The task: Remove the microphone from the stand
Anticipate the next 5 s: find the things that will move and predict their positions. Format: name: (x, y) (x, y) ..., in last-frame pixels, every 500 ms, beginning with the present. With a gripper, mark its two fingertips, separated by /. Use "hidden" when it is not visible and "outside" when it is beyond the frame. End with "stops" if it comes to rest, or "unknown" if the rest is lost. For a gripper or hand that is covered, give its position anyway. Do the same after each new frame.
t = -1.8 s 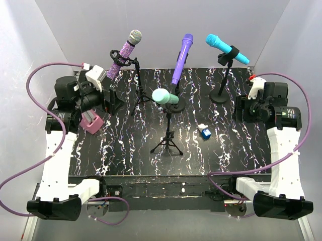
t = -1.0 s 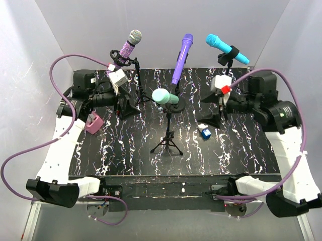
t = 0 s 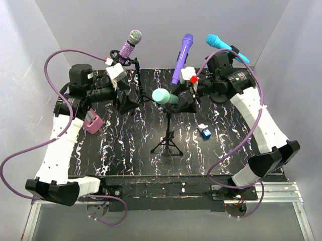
mint green microphone: (166, 97) (166, 98) (163, 96) (157, 92) (153, 89) (154, 91) (156, 82) (156, 75) (150, 70) (140, 65) (129, 66)
black tripod microphone stand: (168, 131) (168, 132) (167, 132) (164, 130) (162, 129) (162, 129) (164, 124) (165, 122) stops
robot's left gripper: (131, 88)/(140, 104) (130, 87)/(140, 103) (132, 82)/(142, 99) (138, 75)/(146, 92) (142, 74)/(149, 90) (142, 78)/(148, 94) (141, 78)/(148, 94) (151, 66)/(155, 79) (158, 67)/(159, 75) (153, 56)/(155, 64) (129, 62)/(134, 73)
robot's right gripper: (174, 111)/(171, 95) (172, 112)/(170, 101) (173, 110)/(175, 99) (171, 103)/(176, 94) (167, 108)/(173, 95) (165, 109)/(168, 96) (167, 101)/(172, 93) (167, 96)/(173, 88) (166, 96)/(173, 88) (168, 99)/(174, 91) (168, 107)/(176, 94)

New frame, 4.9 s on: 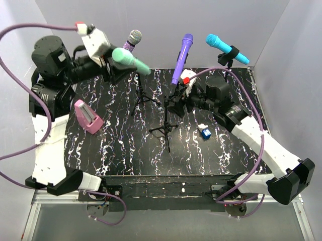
mint green microphone: (131, 61) (114, 100) (98, 139) (93, 155) stops
black tripod microphone stand: (165, 122) (165, 122) (165, 122) (165, 122) (165, 122) (165, 122) (165, 122) (167, 121) (169, 119) (170, 117) (171, 115)
robot's left gripper: (131, 54)/(137, 65) (113, 101)/(116, 110) (99, 137)/(102, 145) (97, 152)/(101, 158) (99, 150)/(105, 159) (122, 118)/(129, 131) (154, 95)/(158, 110) (170, 96)/(172, 107) (169, 95)/(172, 100) (164, 91)/(169, 93) (162, 93)/(167, 95)
robot's right gripper: (167, 106)/(176, 93) (178, 109)/(187, 93) (188, 120)/(198, 106) (188, 124)/(198, 110) (188, 125)/(198, 111) (190, 130)/(199, 117) (189, 139)/(197, 126) (188, 140)/(196, 127) (182, 134)/(190, 124) (172, 130)/(177, 126) (173, 123)/(177, 121)

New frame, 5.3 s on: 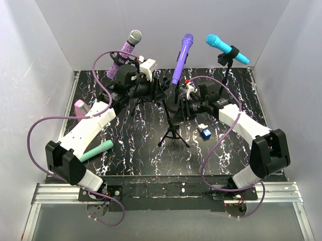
robot's right gripper: (171, 121)/(175, 120) (171, 122)/(172, 121) (170, 123)/(170, 121) (178, 127)/(182, 114) (169, 125)/(175, 120) (173, 127)/(180, 123) (175, 126)/(182, 119) (169, 122)/(176, 118) (176, 132)/(183, 127) (169, 123)/(176, 118) (176, 134)/(184, 129)

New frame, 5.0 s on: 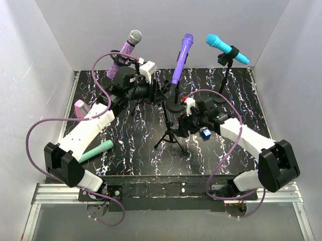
black tripod microphone stand: (169, 119) (169, 119) (169, 119) (167, 120) (165, 122) (163, 124) (163, 124) (161, 124) (147, 128) (126, 119) (120, 115)
robot's left gripper: (162, 95)/(167, 98) (162, 95)/(167, 98) (163, 96)/(167, 98) (164, 94)/(168, 98) (160, 89)/(169, 104) (159, 95)/(165, 112) (165, 108)/(166, 118) (164, 110)/(165, 116) (144, 115)/(147, 120) (122, 107)/(127, 110) (111, 101)/(117, 103)
robot's right gripper: (177, 134)/(184, 129) (170, 125)/(177, 119) (173, 130)/(180, 125) (178, 137)/(183, 127) (181, 138)/(185, 128) (183, 137)/(187, 128) (184, 139)/(189, 129) (184, 140)/(189, 130) (183, 138)/(187, 129) stops

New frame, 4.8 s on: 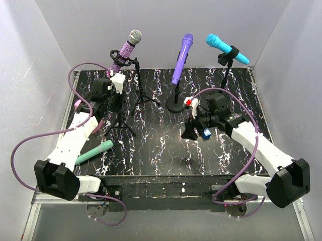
plain purple microphone: (182, 59) (182, 59) (182, 59) (182, 59) (182, 60) (182, 64) (178, 71) (177, 86) (179, 96) (186, 95) (186, 95)
black round-base microphone stand: (177, 89) (177, 89) (177, 89) (177, 89) (176, 90) (175, 91) (173, 96) (175, 112) (178, 121) (181, 120) (181, 120)
robot's left gripper: (114, 103)/(120, 105) (111, 95)/(117, 96) (102, 103)/(118, 104) (112, 99)/(127, 109) (115, 102)/(130, 112) (118, 101)/(131, 111) (130, 95)/(141, 108) (141, 92)/(149, 106) (144, 93)/(152, 106) (151, 93)/(158, 105) (170, 101)/(176, 111)
robot's right gripper: (181, 136)/(185, 127) (181, 132)/(185, 123) (180, 109)/(187, 101) (178, 65)/(192, 64) (176, 65)/(188, 66) (178, 69)/(183, 69) (179, 79)/(183, 77) (177, 96)/(178, 93) (184, 110)/(186, 101) (185, 95)/(193, 86) (175, 87)/(185, 80)

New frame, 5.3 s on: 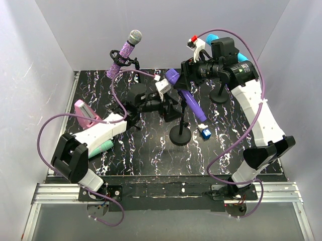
plain purple microphone: (186, 95) (187, 94) (185, 90) (183, 71) (191, 35) (198, 42) (192, 44) (188, 52) (188, 53) (172, 60) (150, 69)
robot's left gripper: (178, 103)/(184, 114) (185, 109)/(187, 112) (185, 108)/(186, 110) (182, 106)/(183, 107) (181, 108)/(186, 117) (171, 74)/(181, 93) (181, 60)/(192, 74) (186, 57)/(192, 67) (192, 64)/(195, 69) (179, 45)/(184, 50) (131, 95)/(134, 102)
robot's right gripper: (173, 86)/(183, 80) (173, 87)/(177, 84) (172, 85)/(177, 81) (173, 65)/(178, 61) (184, 23)/(191, 17) (193, 33)/(200, 29) (186, 35)/(190, 29) (182, 43)/(185, 39) (181, 45)/(184, 39) (187, 64)/(196, 51) (199, 86)/(211, 74)

